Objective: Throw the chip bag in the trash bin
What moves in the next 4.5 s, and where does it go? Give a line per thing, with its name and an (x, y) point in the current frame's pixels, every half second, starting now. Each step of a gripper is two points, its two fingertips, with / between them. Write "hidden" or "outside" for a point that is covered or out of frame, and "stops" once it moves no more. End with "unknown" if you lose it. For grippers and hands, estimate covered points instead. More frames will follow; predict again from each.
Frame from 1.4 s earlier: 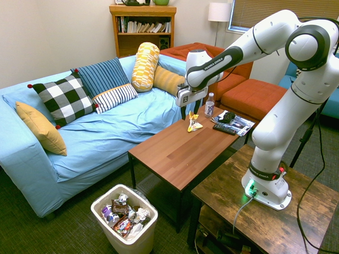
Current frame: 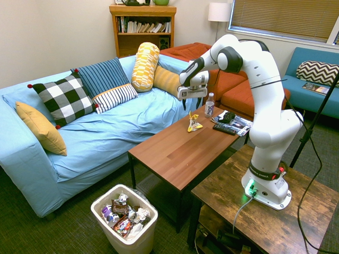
yellow chip bag: (194, 123) (194, 123) (194, 123) (193, 123) (191, 121) (183, 114) (154, 124) (133, 162) (134, 186) (132, 195)
robot gripper: (185, 110)/(197, 109) (183, 120)/(195, 119) (185, 122)/(197, 120) (188, 122)/(195, 121) (189, 119)/(192, 118) (182, 111)/(185, 110) (152, 119)/(154, 118) (129, 158)/(131, 156) (130, 181)/(132, 180) (128, 189)/(130, 187)

